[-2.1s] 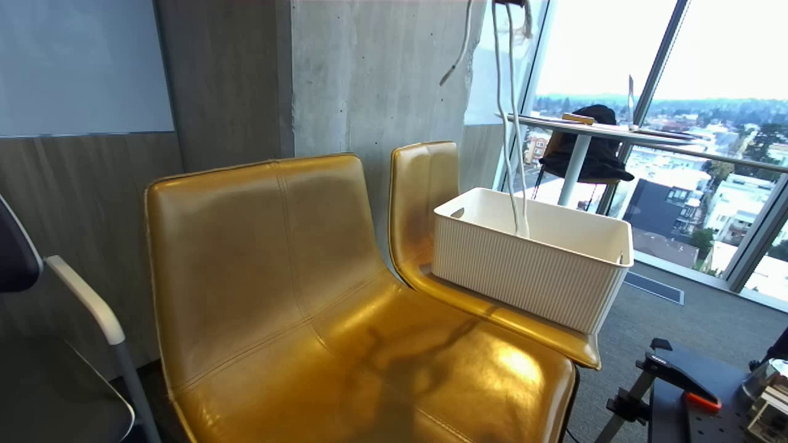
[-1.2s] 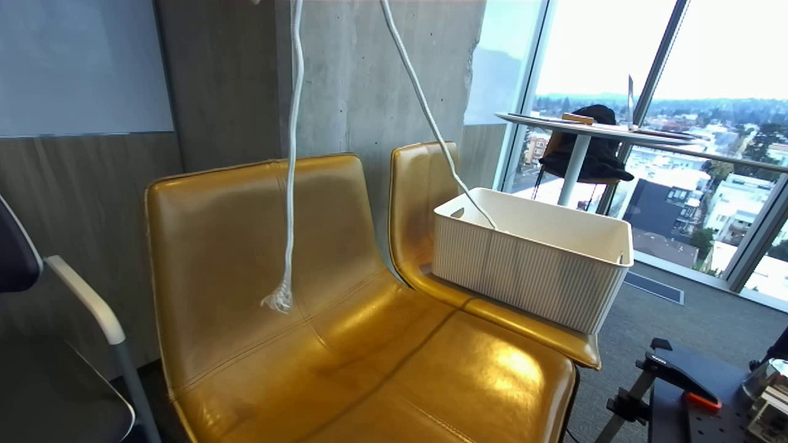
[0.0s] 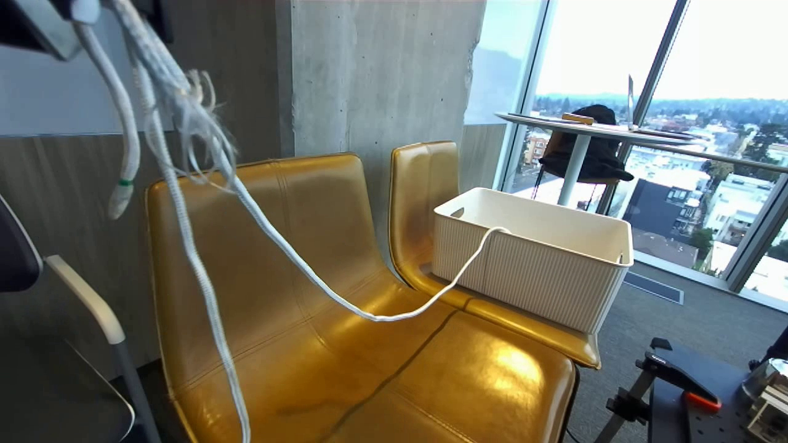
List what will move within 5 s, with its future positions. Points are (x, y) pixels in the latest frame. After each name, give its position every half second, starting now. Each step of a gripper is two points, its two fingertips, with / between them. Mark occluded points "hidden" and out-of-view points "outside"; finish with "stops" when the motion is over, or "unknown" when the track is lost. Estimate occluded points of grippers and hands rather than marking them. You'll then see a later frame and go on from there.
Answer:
long thin white rope: (281, 212) (326, 227) (371, 242) (396, 265) (419, 289) (451, 304) (471, 317) (459, 339) (444, 353) (427, 360) (418, 363)
short green-taped white rope: (172, 212) (234, 236) (295, 261) (326, 293) (353, 325) (398, 336) (430, 332) (412, 340) (397, 351) (384, 366) (376, 375)
gripper: (170, 51)/(170, 51) (280, 60)/(280, 60) (336, 112)/(336, 112) (347, 187)/(347, 187) (402, 219)/(402, 219) (486, 237)/(486, 237) (528, 272)/(528, 272) (474, 305)/(474, 305) (440, 273)/(438, 283) (460, 245)/(452, 278) (513, 208)/(504, 238)

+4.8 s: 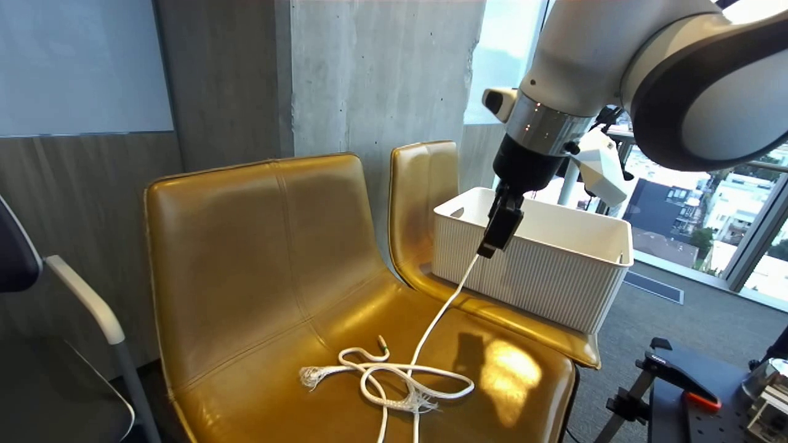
gripper: (492, 218)/(483, 253) (533, 200)/(523, 226) (529, 213)/(516, 233) (518, 233)/(504, 252) (519, 242)/(505, 262) (519, 248)/(508, 268) (520, 247)/(510, 268) (521, 258)/(512, 278) (517, 263)/(513, 272) (518, 270)/(518, 270) (523, 256)/(523, 256)

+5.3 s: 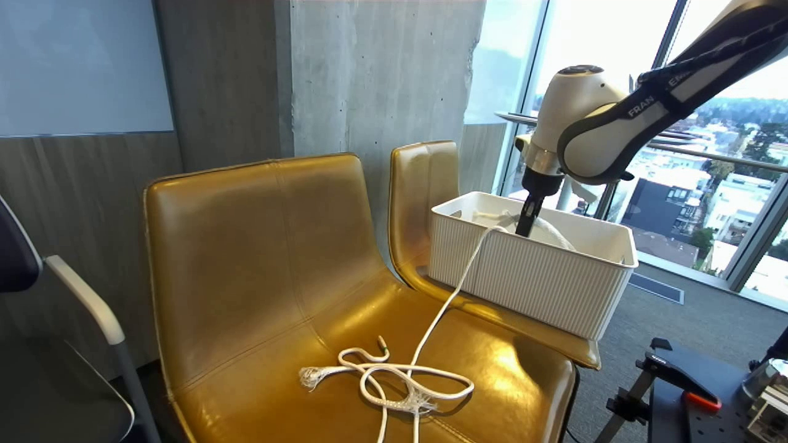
thick white braided rope: (526, 242) (511, 197) (437, 193) (360, 192) (312, 206) (346, 265) (379, 324) (401, 364) (406, 377) stops
gripper: (524, 231)/(524, 231) (508, 169)/(508, 169) (468, 92)/(468, 92) (379, 35)/(379, 35) (235, 152)/(235, 152) (220, 210)/(220, 210) (369, 221)/(369, 221) (425, 279)/(419, 288) (458, 201)/(433, 231) (493, 165)/(464, 199) (513, 181)/(491, 210)

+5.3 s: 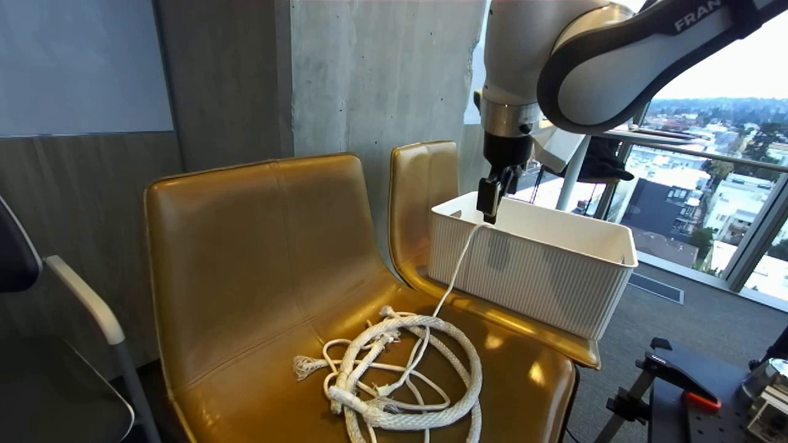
long thin white rope: (412, 365) (412, 365) (412, 365) (412, 365) (412, 365) (412, 365) (412, 365) (412, 365) (413, 364) (415, 360) (421, 342)
gripper: (509, 192)/(491, 220) (498, 208)/(485, 234) (484, 216)/(474, 242) (479, 227)/(473, 245) (478, 226)/(472, 244) (475, 221)/(470, 237) (474, 220)/(469, 236) (478, 221)/(473, 237) (479, 223)/(478, 226) (480, 224)/(480, 225) (474, 196)/(474, 197)

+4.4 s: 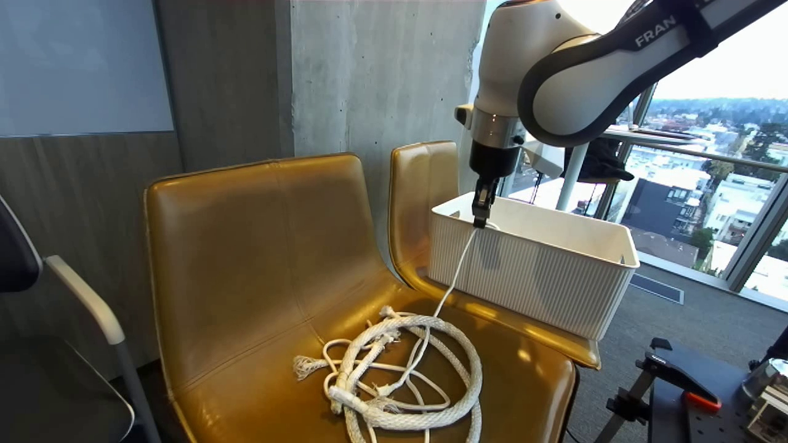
long thin white rope: (414, 363) (420, 346) (418, 315) (384, 280) (311, 319) (236, 372) (266, 356) (321, 335) (334, 346) (351, 353) (386, 356)
short green-taped white rope: (366, 374) (366, 373) (366, 370) (365, 367) (358, 370) (350, 373) stops
thick white braided rope: (406, 380) (406, 380) (408, 382) (408, 385) (399, 390) (389, 395) stops
gripper: (480, 224)/(479, 225) (478, 206)/(477, 207) (431, 156)/(430, 157) (317, 122)/(315, 123) (138, 194)/(134, 197) outside (155, 227)/(151, 230) (304, 201)/(302, 203) (356, 243)/(354, 244) (387, 265)/(386, 266) (451, 287)/(450, 288)

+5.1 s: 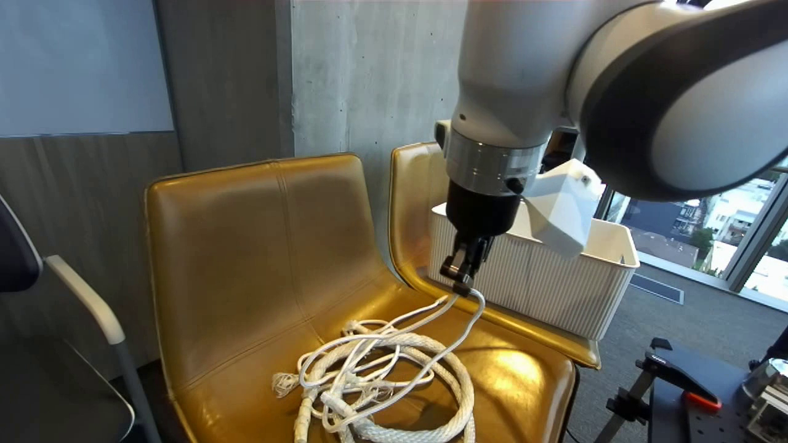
gripper: (461, 288)/(460, 290) (498, 256)/(488, 276) (530, 196)/(516, 226) (537, 163)/(523, 184) (536, 163)/(522, 184) (535, 165)/(521, 186) (541, 166)/(527, 187) (555, 175)/(539, 194) (552, 194)/(536, 213) (542, 180)/(526, 200) (538, 188)/(523, 212)

